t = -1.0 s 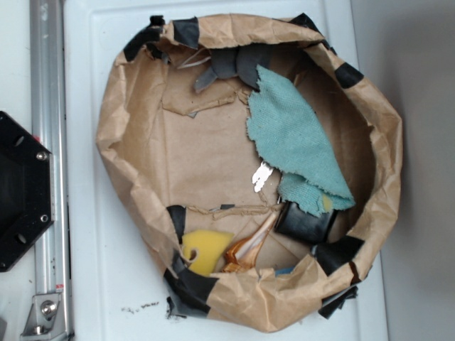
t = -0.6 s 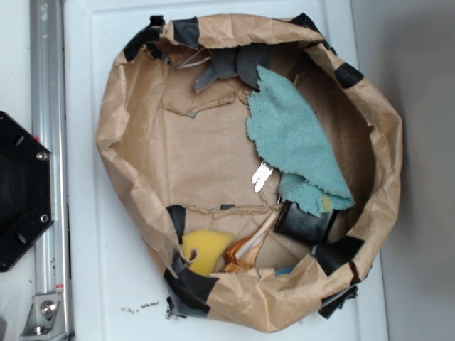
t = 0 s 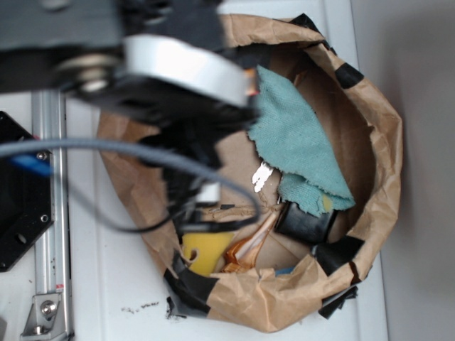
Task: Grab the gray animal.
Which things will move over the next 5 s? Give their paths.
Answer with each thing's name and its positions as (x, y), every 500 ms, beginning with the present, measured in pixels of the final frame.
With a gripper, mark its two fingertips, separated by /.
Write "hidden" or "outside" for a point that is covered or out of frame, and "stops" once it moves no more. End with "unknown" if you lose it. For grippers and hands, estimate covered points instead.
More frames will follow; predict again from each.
gray plush rabbit: hidden hidden (233, 65) (233, 65) (236, 68) (234, 70) (235, 69) (240, 64) (246, 64) (217, 96) (193, 122)
teal cloth: (296, 144) (296, 144) (296, 144) (296, 144) (296, 144) (296, 144) (296, 144) (296, 144) (296, 142) (296, 156) (298, 161)
brown paper bag with black tape: (250, 171) (250, 171) (250, 167) (249, 165) (249, 166) (249, 166) (249, 164) (250, 162) (250, 161) (249, 166) (249, 169)
robot's right gripper: (200, 88)/(202, 181) (247, 84)/(236, 159) (258, 52)/(246, 120) (268, 32)/(257, 98) (258, 47)/(253, 113) (258, 48)/(253, 113) (257, 32)/(252, 101) (260, 23)/(256, 89) (260, 46)/(255, 90) (242, 101)/(236, 140) (214, 143)/(208, 193)

